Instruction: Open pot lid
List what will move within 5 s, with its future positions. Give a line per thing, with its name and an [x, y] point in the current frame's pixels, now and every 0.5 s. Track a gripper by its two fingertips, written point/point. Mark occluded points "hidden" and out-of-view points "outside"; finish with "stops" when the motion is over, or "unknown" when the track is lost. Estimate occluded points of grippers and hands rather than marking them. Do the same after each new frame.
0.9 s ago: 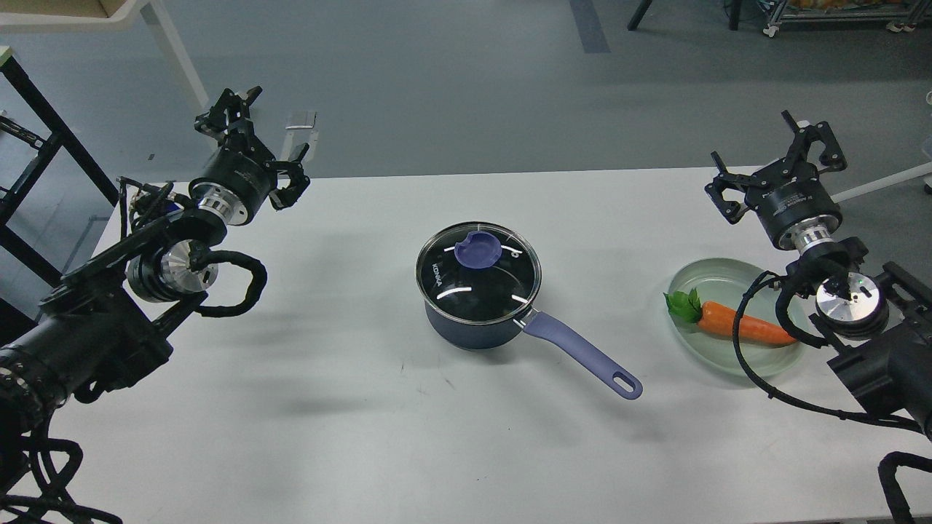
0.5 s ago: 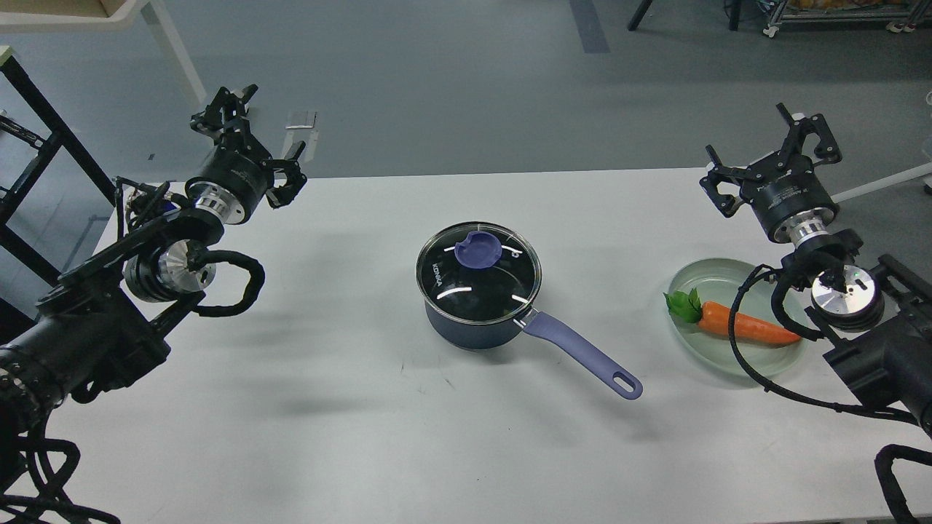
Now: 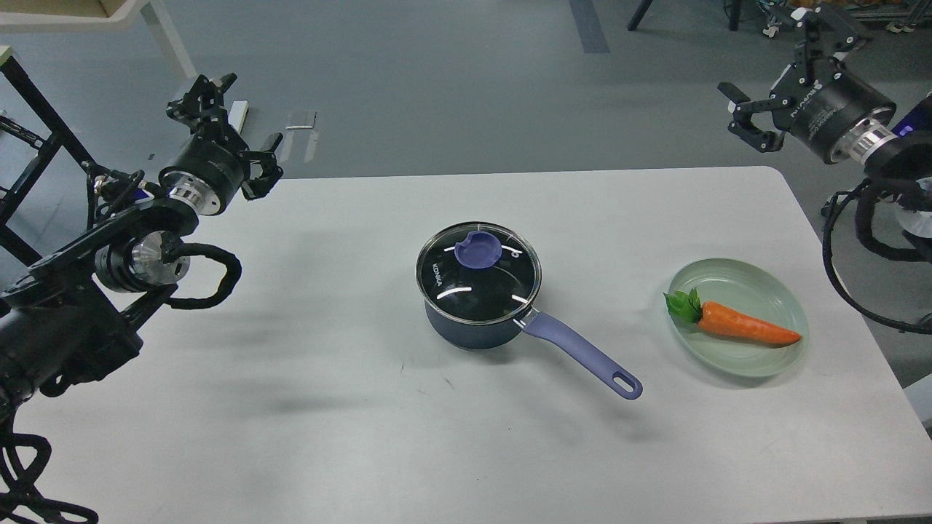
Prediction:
robot's left gripper: [230, 76]/[274, 130] [253, 70]/[289, 127] [264, 73]/[298, 130] [269, 70]/[299, 128] [277, 75]/[304, 132] [335, 92]/[345, 147] [446, 138]/[417, 162] [498, 258]/[460, 221] [485, 271]/[449, 231] [489, 270]/[458, 234] [487, 264]/[470, 245]
robot's right gripper: [775, 7]/[727, 79] [592, 127]/[632, 151] [549, 302]/[588, 272] [559, 359]/[587, 331] [561, 362]/[580, 343] [565, 362]/[575, 351] stops

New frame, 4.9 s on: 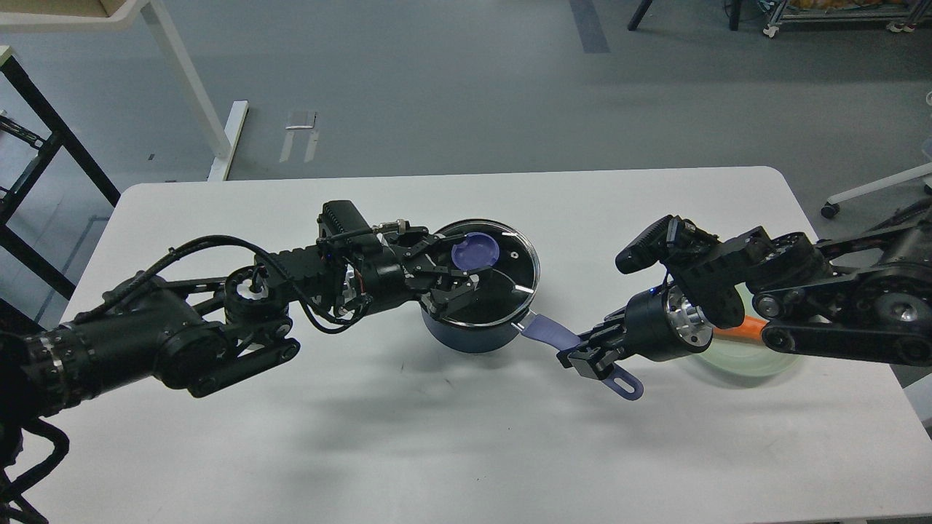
glass lid with blue knob: [478, 272] [479, 264] [411, 237] [307, 291] [259, 307] stops
robot's left gripper: [487, 265]/[469, 244] [490, 258]/[474, 239] [413, 224]/[398, 209] [302, 273]/[287, 261] [258, 294]/[241, 283] [260, 298]/[227, 278] [262, 296]/[220, 272] [211, 140]/[170, 156] [194, 56]/[202, 112] [208, 50]/[243, 107] [183, 63]/[236, 113]
robot's right gripper: [567, 358]/[578, 348] [568, 356]/[579, 345] [569, 354]/[580, 343] [572, 351]/[583, 341] [572, 350]/[584, 340] [574, 350]/[586, 339] [569, 357]/[596, 333] [550, 293]/[593, 272] [596, 69]/[623, 108] outside/[721, 71] [799, 20]/[733, 75]

